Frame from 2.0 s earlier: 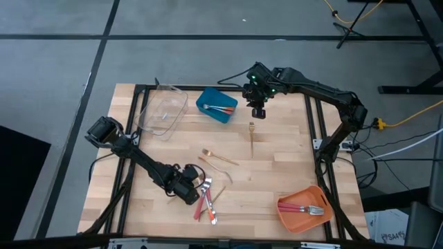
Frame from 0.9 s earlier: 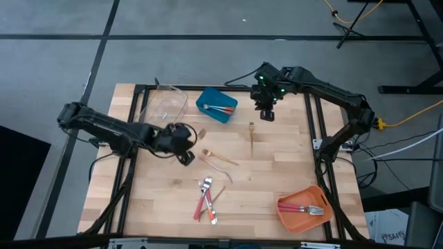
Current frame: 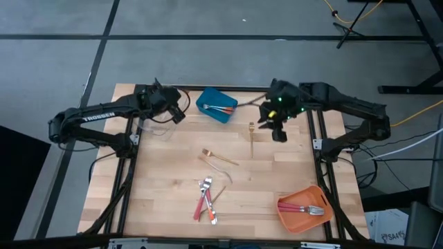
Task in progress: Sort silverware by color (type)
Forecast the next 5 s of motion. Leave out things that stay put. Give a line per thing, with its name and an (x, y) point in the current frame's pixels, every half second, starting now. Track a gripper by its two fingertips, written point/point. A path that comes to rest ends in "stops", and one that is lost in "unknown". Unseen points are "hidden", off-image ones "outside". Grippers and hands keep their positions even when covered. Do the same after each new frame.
gold fork: (169, 109) (163, 112) (160, 116) (161, 116) (161, 116) (161, 117) stops
robot's left gripper: (178, 99)/(178, 99) (168, 105)/(168, 106) (167, 112)/(167, 113) (170, 109)/(170, 110) (169, 111)/(170, 111) (171, 114)/(171, 114) (168, 113)/(169, 114) (168, 111)/(169, 112) (171, 104)/(172, 106) (184, 103)/(185, 105) (189, 111)/(190, 112)
robot's right gripper: (259, 129)/(259, 124) (260, 142)/(259, 137) (260, 141)/(259, 137) (260, 141)/(259, 137) (260, 141)/(259, 137) (260, 141)/(259, 137) (261, 141)/(259, 137) (267, 136)/(266, 131) (274, 137)/(273, 133) (261, 137)/(259, 133) (258, 130)/(256, 127)

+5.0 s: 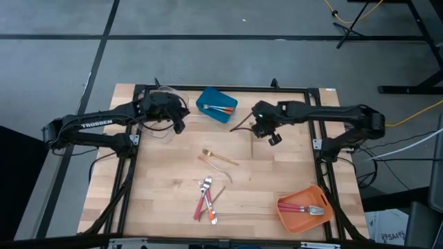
gold fork: (252, 139) (252, 139) (250, 137) (248, 137) (247, 136) (246, 137) (245, 137) (245, 137) (244, 138) (231, 134) (216, 131)
robot's left gripper: (189, 111)/(190, 112) (190, 112)/(190, 114) (189, 112)/(190, 114) (189, 112)/(190, 114) (189, 112)/(190, 114) (189, 112)/(190, 114) (189, 112)/(190, 114) (189, 112)/(190, 114) (190, 112)/(190, 114) (191, 115)/(192, 117) (193, 123)/(194, 126)
robot's right gripper: (258, 130)/(256, 127) (254, 136)/(252, 134) (251, 137)/(249, 134) (251, 137)/(249, 134) (248, 137)/(246, 134) (246, 136)/(243, 133) (247, 137)/(244, 134) (246, 136)/(246, 135) (246, 136)/(246, 135) (237, 135)/(237, 135) (218, 126)/(218, 126)

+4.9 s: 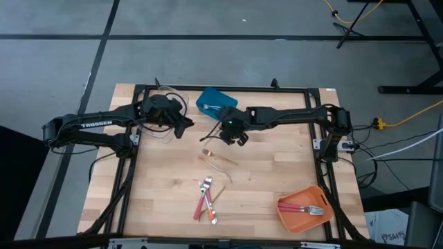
gold fork: (217, 131) (211, 130) (208, 129) (208, 129) (208, 129) (208, 129) (199, 120) (184, 105) (176, 110) (168, 115) (159, 120)
robot's left gripper: (192, 122)/(194, 124) (200, 124)/(201, 127) (206, 129)/(208, 132) (208, 132)/(210, 134) (208, 133)/(209, 133) (208, 132)/(208, 132) (207, 125)/(207, 125) (181, 111)/(181, 111) (161, 114)/(162, 114) (163, 117)/(163, 117) (163, 121)/(163, 121)
robot's right gripper: (221, 128)/(221, 128) (213, 124)/(213, 124) (213, 124)/(213, 124) (213, 124)/(213, 124) (213, 124)/(213, 124) (213, 124)/(213, 123) (216, 124)/(214, 120) (231, 122)/(229, 118) (229, 135)/(227, 131) stops

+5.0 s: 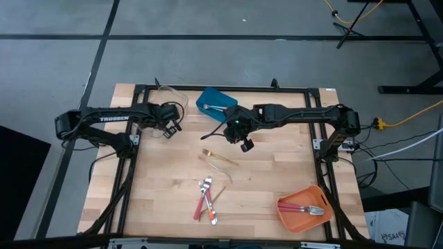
gold fork: (219, 157) (219, 157) (219, 157) (219, 157) (219, 157) (219, 157) (219, 157) (219, 157) (219, 157) (220, 155) (232, 143)
robot's right gripper: (228, 135)/(225, 131) (227, 135)/(225, 131) (228, 135)/(225, 131) (227, 138)/(225, 134) (226, 144)/(223, 140) (222, 145)/(221, 140) (217, 155)/(216, 151) (218, 158)/(218, 154) (218, 158)/(218, 154) (218, 156)/(218, 156) (222, 153)/(222, 153)

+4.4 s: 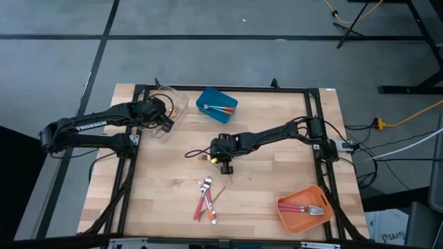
gold fork: (218, 157) (229, 146) (241, 134) (252, 123) (239, 117) (225, 119) (221, 117) (221, 115) (218, 116) (215, 116) (215, 116)
robot's left gripper: (164, 114)/(165, 115) (164, 114)/(166, 115) (165, 114)/(167, 115) (172, 116)/(173, 117) (194, 116)/(195, 117) (214, 123)/(215, 125) (219, 123)/(221, 131) (220, 120)/(221, 127) (220, 119)/(221, 126) (220, 119)/(221, 123) (220, 119)/(220, 120)
robot's right gripper: (218, 157)/(218, 156) (222, 155)/(222, 155) (233, 135)/(233, 135) (250, 122)/(250, 122) (238, 114)/(238, 114) (224, 117)/(224, 117) (220, 115)/(220, 114) (220, 114)/(220, 114) (215, 115)/(215, 115) stops

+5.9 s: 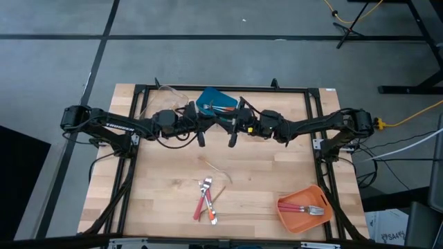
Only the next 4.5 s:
gold fork: (214, 116) (204, 106) (179, 101) (163, 111) (162, 115) (162, 118) stops
robot's left gripper: (219, 117)/(219, 117) (207, 107)/(207, 108) (181, 105)/(181, 106) (165, 113)/(166, 114) (164, 116)/(165, 116) (165, 120)/(165, 121) stops
robot's right gripper: (213, 120)/(215, 115) (225, 119)/(227, 114) (227, 121)/(228, 116) (227, 121)/(228, 116) (227, 122)/(229, 117) (227, 122)/(229, 117) (227, 122)/(229, 117) (227, 122)/(229, 117) (226, 131)/(227, 126) (224, 138)/(225, 133)

